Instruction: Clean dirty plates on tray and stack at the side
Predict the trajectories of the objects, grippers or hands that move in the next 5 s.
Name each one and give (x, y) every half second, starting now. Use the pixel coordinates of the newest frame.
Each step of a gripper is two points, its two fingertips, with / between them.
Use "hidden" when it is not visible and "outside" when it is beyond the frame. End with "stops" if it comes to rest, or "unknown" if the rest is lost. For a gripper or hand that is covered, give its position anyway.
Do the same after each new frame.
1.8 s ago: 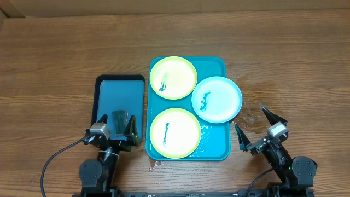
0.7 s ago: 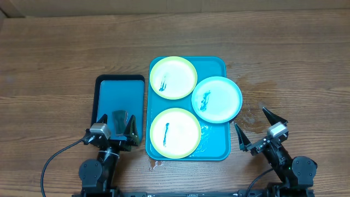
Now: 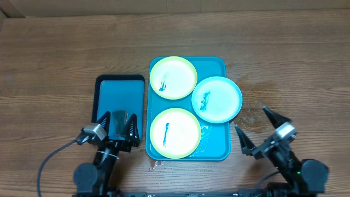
robot's left gripper: (109, 112)/(133, 114) (105, 111)/(131, 103) (111, 116)/(136, 106) (102, 117)/(123, 109) (120, 126)/(122, 125) (116, 113)/(116, 113) (116, 116)/(122, 114) (113, 119)/(125, 115) (120, 115)/(125, 113) (120, 120)/(133, 116) (121, 121)/(132, 118)
robot's right gripper: (237, 125)/(264, 108) (250, 94)/(277, 88) (216, 116)/(234, 115) (202, 126)/(222, 125) (202, 126)/(223, 125) (202, 125)/(224, 125) (202, 125)/(224, 125) (205, 130)/(227, 130) (204, 128)/(226, 129) (205, 123)/(227, 124) (205, 126)/(227, 127)

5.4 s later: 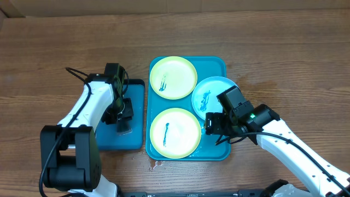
dark green sponge: (124, 124) (124, 122) (128, 114) (141, 110) (167, 126) (168, 131) (167, 130) (172, 126) (177, 132) (170, 132) (165, 126)
robot's left gripper: (116, 122)/(126, 120) (122, 123)/(122, 123) (127, 99)/(127, 99) (141, 104)/(141, 104) (170, 122)/(170, 122) (164, 126)/(164, 126) (165, 124)/(165, 124) (173, 123)/(173, 123) (184, 129)/(184, 129) (169, 130)/(169, 130) (164, 118)/(164, 118)
robot's right gripper: (205, 126)/(227, 127) (205, 127)/(226, 128) (195, 130)/(210, 128) (202, 135)/(208, 134) (207, 132)/(207, 132) (207, 132)/(207, 132) (204, 128)/(204, 128) (205, 127)/(205, 127) (205, 127)/(205, 127) (202, 128)/(202, 128) (202, 127)/(202, 127)

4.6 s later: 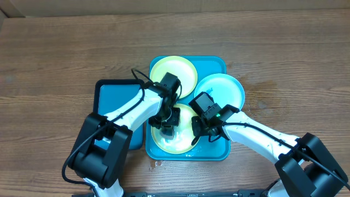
dark green sponge: (168, 131) (164, 125) (167, 131) (170, 136) (166, 136) (157, 132) (176, 134) (169, 135) (165, 133) (162, 130) (160, 126)
robot's left gripper: (169, 125)/(169, 125) (167, 121)/(168, 121) (174, 129)/(174, 129) (172, 131)/(172, 131) (176, 138)/(176, 138) (153, 126)/(153, 126) (177, 129)/(178, 129) (175, 136)/(175, 136) (157, 119)/(158, 119) (181, 115)/(181, 115) (158, 121)/(158, 121)

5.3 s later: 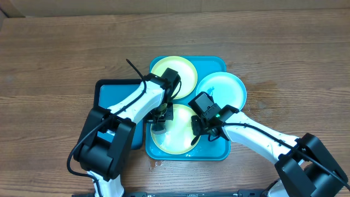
yellow plate: (176, 129) (180, 127) (179, 127) (177, 128) (180, 128) (181, 128) (174, 118) (158, 99) (126, 99) (118, 100) (118, 103)
dark green sponge: (159, 126) (182, 130) (176, 137) (159, 131) (151, 117) (129, 122) (129, 121) (128, 119) hidden hidden hidden
robot's left gripper: (157, 121)/(158, 121) (188, 130)/(188, 130) (174, 138)/(174, 138) (153, 127)/(153, 127) (143, 107)/(143, 107) (122, 117)/(130, 114) (111, 104)/(132, 96) (86, 102)/(118, 88) (84, 110)/(117, 96) (64, 107)/(99, 90) (33, 124)/(71, 101)
robot's right gripper: (202, 125)/(202, 125) (205, 125)/(205, 125) (203, 126)/(203, 126) (203, 126)/(203, 126) (205, 126)/(205, 126) (206, 125)/(207, 125) (205, 115)/(205, 115) (185, 91)/(186, 91) (147, 95)/(147, 95) (143, 98)/(143, 98) (142, 99)/(142, 99)

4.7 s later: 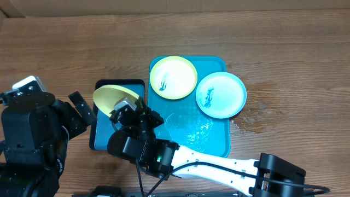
yellow plate: (118, 102) (118, 103) (118, 100) (119, 95) (126, 83) (153, 65) (236, 79) (284, 96) (271, 103) stops
robot's left gripper: (42, 118)/(80, 97) (30, 131)/(65, 103) stops
robot's right gripper: (143, 99)/(143, 99) (142, 99)/(142, 99) (143, 92)/(143, 92) (141, 93)/(141, 93) (147, 88)/(147, 88) (175, 70)/(175, 70) (313, 80)/(313, 80) (294, 114)/(294, 114) (272, 105)/(285, 117) (238, 89)/(253, 93) (246, 104)/(246, 104)

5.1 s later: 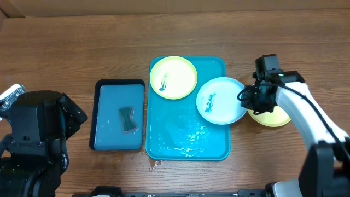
light blue plate: (222, 101) (196, 126) stops
dark green sponge: (128, 119) (128, 119) (128, 119) (128, 119) (128, 120) (129, 121) (125, 114) (126, 121) (122, 112) (150, 99) (183, 113)
robot's left gripper: (30, 132)/(65, 103) (32, 128)/(65, 99) (63, 123)/(93, 98) (96, 123)/(120, 113) (118, 126)/(130, 121) (123, 124)/(132, 120) (124, 115)/(124, 114) (124, 120)/(124, 120) (121, 111)/(121, 111) (151, 95)/(151, 95) (183, 111)/(184, 111)
robot's right gripper: (247, 106)/(247, 106) (220, 125)/(220, 125) (216, 114)/(224, 114) (220, 116)/(230, 116) (222, 119)/(231, 119) (223, 120)/(231, 120) (224, 120)/(231, 121) (223, 120)/(231, 120) (224, 111)/(232, 112) (215, 120)/(221, 120) (216, 124)/(216, 124)

